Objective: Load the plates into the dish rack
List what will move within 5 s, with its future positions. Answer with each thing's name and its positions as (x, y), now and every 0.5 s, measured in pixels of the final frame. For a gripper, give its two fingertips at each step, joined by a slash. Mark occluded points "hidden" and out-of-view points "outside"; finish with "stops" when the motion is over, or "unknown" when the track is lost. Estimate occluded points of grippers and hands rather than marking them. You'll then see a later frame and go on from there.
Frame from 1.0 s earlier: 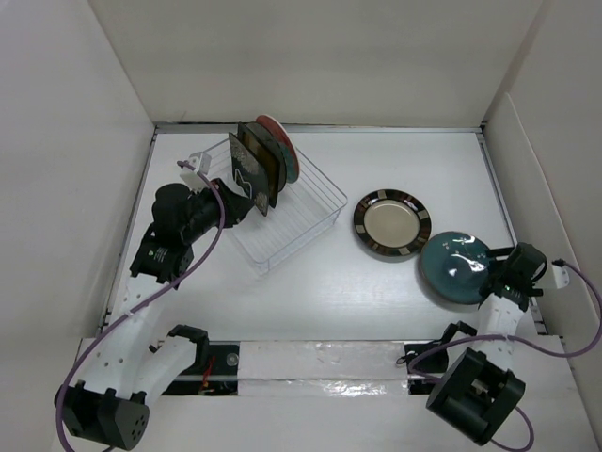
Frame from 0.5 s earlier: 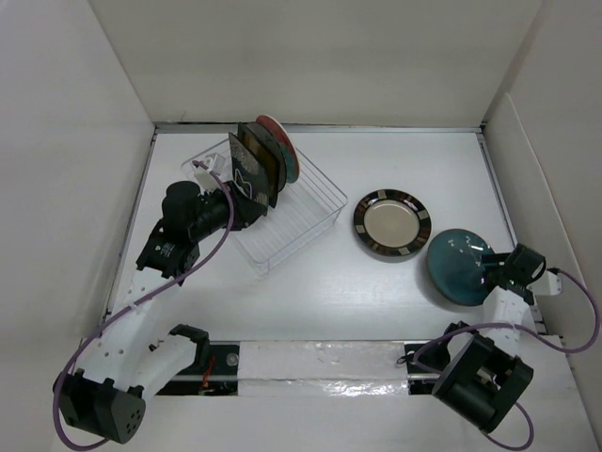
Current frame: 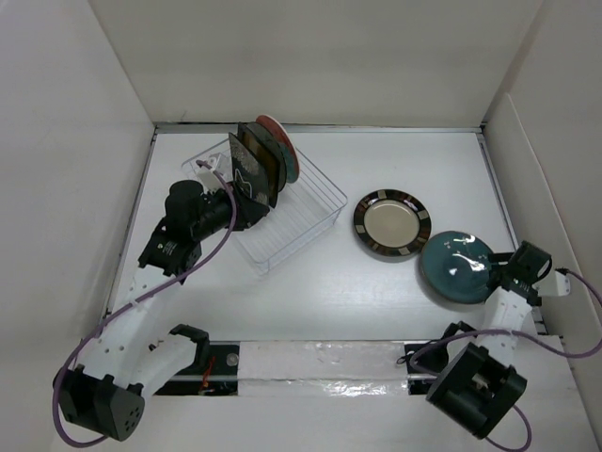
teal round plate: (458, 266) (458, 266) (460, 255) (461, 241) (463, 228) (383, 149) (275, 126) (223, 137) (234, 151) (230, 149) (232, 173)
robot's left gripper: (265, 207)/(269, 207) (281, 216)/(285, 216) (276, 213)/(280, 213) (274, 211)/(278, 212) (257, 205)/(262, 205) (244, 200)/(249, 199) (215, 190)/(224, 188) (195, 192)/(204, 188) (199, 195)/(208, 192) stops
robot's right gripper: (496, 263)/(500, 290) (489, 267)/(495, 295) (480, 261)/(486, 285) (486, 262)/(486, 262) (490, 242)/(490, 242) (426, 152)/(426, 152) (311, 110)/(311, 110) (251, 114)/(251, 114) (248, 131)/(248, 131) (239, 130)/(239, 130) (241, 161)/(241, 161)

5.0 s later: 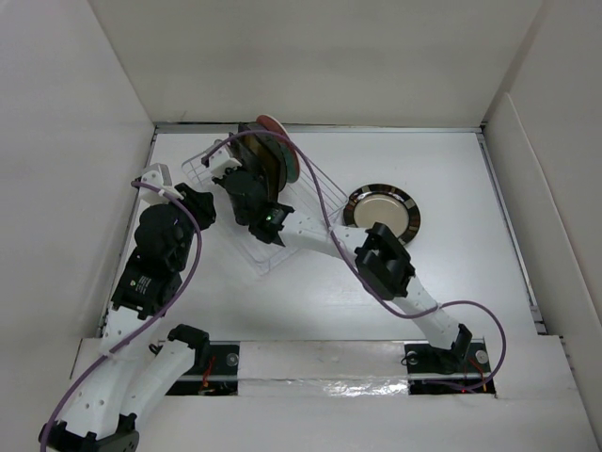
cream plate with dark striped rim: (382, 217) (382, 217) (382, 217) (382, 217) (389, 214) (400, 182) (270, 123) (220, 149) (216, 162) (217, 162) (218, 177)
robot's left gripper: (200, 196)/(209, 193) (201, 196)/(210, 193) (206, 198)/(210, 197) (208, 198)/(214, 197) (208, 199)/(214, 197) (208, 199)/(215, 197) (187, 200)/(205, 193) (171, 202)/(186, 194) stops
robot's right gripper: (241, 159)/(241, 159) (233, 155)/(260, 146) (416, 178)/(433, 192) (409, 216)/(420, 230) (414, 216)/(414, 216) (433, 187)/(433, 187) (319, 103)/(319, 103) (239, 127)/(239, 127) (226, 150)/(226, 150) (231, 137)/(231, 137) (229, 163)/(229, 163)

